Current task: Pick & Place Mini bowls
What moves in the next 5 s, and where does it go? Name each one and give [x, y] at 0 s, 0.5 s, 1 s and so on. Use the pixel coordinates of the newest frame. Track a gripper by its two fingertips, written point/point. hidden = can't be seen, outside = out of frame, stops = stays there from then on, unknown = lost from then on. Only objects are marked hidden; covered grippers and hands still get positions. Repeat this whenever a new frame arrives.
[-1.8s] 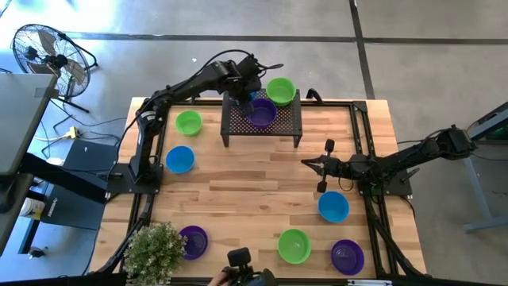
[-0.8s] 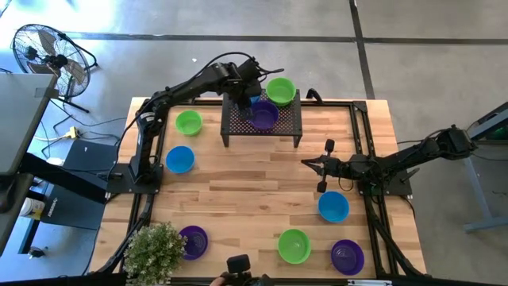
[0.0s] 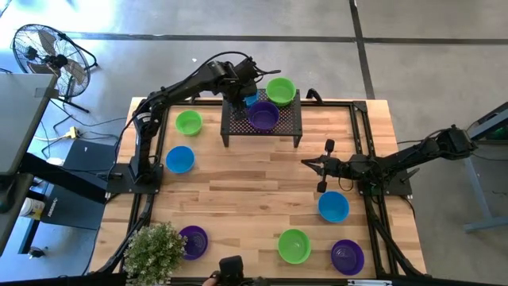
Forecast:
robot's left gripper: [240, 98]/[242, 106] [240, 101]/[240, 103] [240, 102]/[240, 104] [244, 101]/[244, 101] [241, 109]/[241, 109] [238, 107]/[238, 107] [237, 105]/[237, 105] [245, 105]/[246, 105] [249, 104]/[249, 104] [255, 105]/[255, 105] [239, 121]/[239, 121]

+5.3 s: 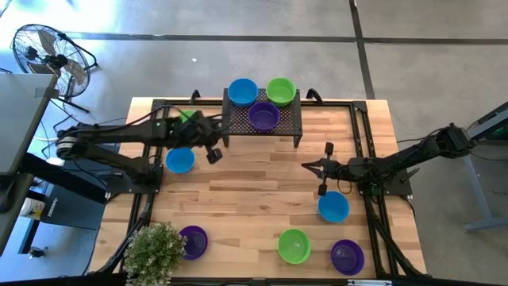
green mini bowl: [189, 122] [189, 122] [189, 122] [189, 122] [190, 122] [190, 122] [192, 123] [196, 126] [235, 160] [260, 163] [265, 163]
robot's left gripper: [223, 135]/[223, 135] [204, 138]/[204, 138] [194, 128]/[194, 128] [191, 126]/[196, 132] [191, 124]/[196, 130] [191, 127]/[195, 132] [192, 127]/[192, 127] [202, 135]/[202, 135] [241, 172]/[241, 173] [262, 176]/[262, 176] [268, 177]/[268, 177]
robot's right gripper: [301, 165]/[301, 165] [301, 161]/[301, 161] [301, 150]/[301, 150] stops

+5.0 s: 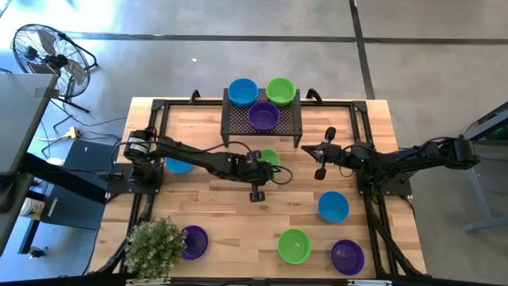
green mini bowl: [265, 163] [264, 164] [262, 166] [260, 168] [260, 167] [260, 167] [260, 167] [260, 167] [260, 167] [262, 167] [272, 146]
robot's left gripper: [268, 177]/[268, 177] [267, 177]/[267, 177] [267, 180]/[267, 180] [265, 176]/[265, 181] [266, 179]/[266, 180] [251, 175]/[251, 175] [231, 162]/[231, 162] [225, 149]/[225, 149] stops
robot's right gripper: [301, 147]/[301, 147] [301, 148]/[301, 148] [301, 148]/[301, 148] [301, 148]/[301, 148] [301, 147]/[301, 147] [301, 145]/[301, 145] [293, 150]/[293, 150] [275, 169]/[276, 162] [268, 180]/[266, 174] [265, 179]/[265, 179] [266, 179]/[266, 178]

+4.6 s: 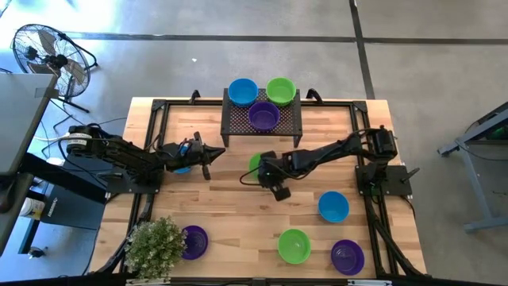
green mini bowl: [263, 167] [274, 141] [285, 115] [287, 85] [283, 86] [281, 89] stops
robot's right gripper: [265, 181]/[265, 180] [268, 177]/[268, 177] [280, 131]/[280, 131] [281, 96]/[281, 96] [278, 98]/[278, 98] [278, 100]/[278, 99] [279, 100]/[280, 94] [280, 99]/[281, 96] [278, 106]/[278, 106] [294, 143]/[294, 143] [315, 192]/[315, 191]

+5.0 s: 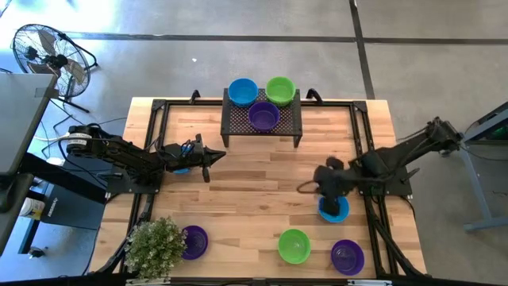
purple mini bowl: [348, 257] [348, 257] [348, 258] [345, 261] [333, 259] [315, 235] [289, 196] [277, 174] [276, 170] stops
robot's right gripper: [315, 192]/[315, 191] [336, 240]/[338, 233] [337, 247]/[338, 239] [338, 251]/[338, 246] [341, 250]/[341, 250] [312, 218]/[312, 218] [288, 181]/[288, 181] [287, 167]/[288, 167] [293, 166]/[296, 164] [293, 167]/[294, 167] [284, 166]/[285, 165]

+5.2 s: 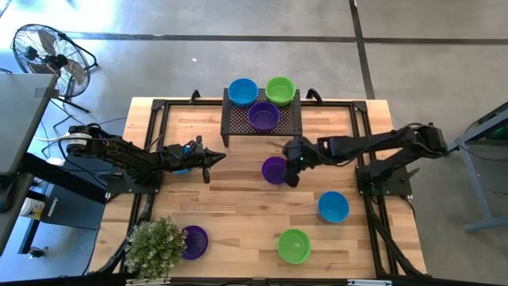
purple mini bowl: [276, 170] [276, 170] [276, 170] [276, 170] [276, 170] [275, 170] [275, 169] [275, 169] [265, 159] [264, 120] [264, 112]
robot's right gripper: [282, 165]/[282, 164] [274, 182]/[274, 175] [275, 186]/[274, 180] [276, 185]/[276, 184] [270, 172]/[270, 171] [285, 185]/[284, 177] [279, 184]/[279, 180] [276, 186]/[276, 186] [263, 177]/[263, 177] [260, 129]/[260, 129] [260, 123]/[260, 122]

